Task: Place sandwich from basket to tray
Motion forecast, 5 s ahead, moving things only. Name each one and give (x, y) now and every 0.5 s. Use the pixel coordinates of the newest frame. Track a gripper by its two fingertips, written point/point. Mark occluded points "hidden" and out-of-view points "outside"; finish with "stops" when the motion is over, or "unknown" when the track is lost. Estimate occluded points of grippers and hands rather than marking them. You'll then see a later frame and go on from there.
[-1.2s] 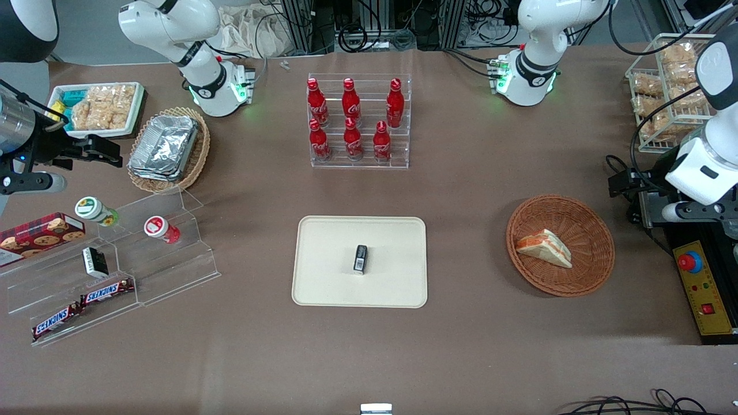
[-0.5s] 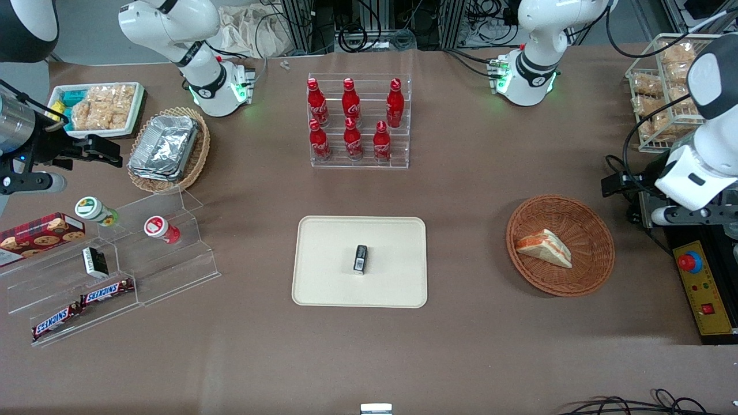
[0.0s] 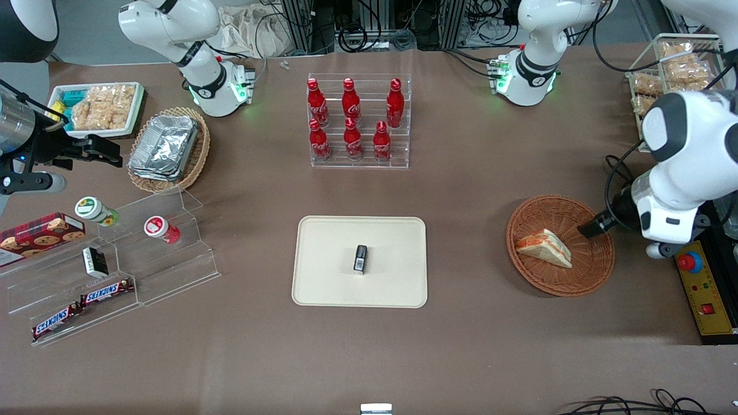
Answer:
wrapped triangular sandwich: (545, 247) (545, 247) (545, 247) (545, 247) (545, 247) (547, 241) (520, 235) (483, 230) (445, 236) (417, 246) (409, 245)
gripper: (585, 237)/(611, 218) (564, 255)/(577, 227) (556, 259)/(565, 231) (553, 259)/(561, 231) (549, 256)/(555, 234) (553, 247)/(555, 238) (550, 229)/(553, 224) (489, 209)/(495, 207) (439, 223)/(445, 223) (414, 240)/(419, 240) (408, 240)/(413, 240)

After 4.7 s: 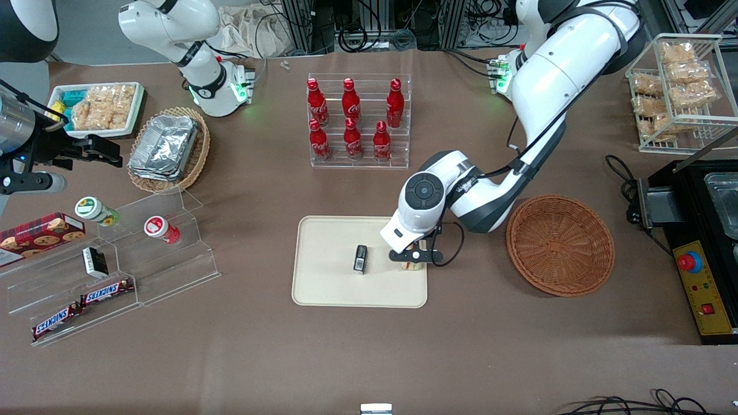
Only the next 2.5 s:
gripper: (409, 240)/(414, 240) (405, 240)/(415, 241) (394, 243)/(426, 242) (426, 246)/(460, 241) (504, 233)/(545, 234) (562, 227)/(607, 228)

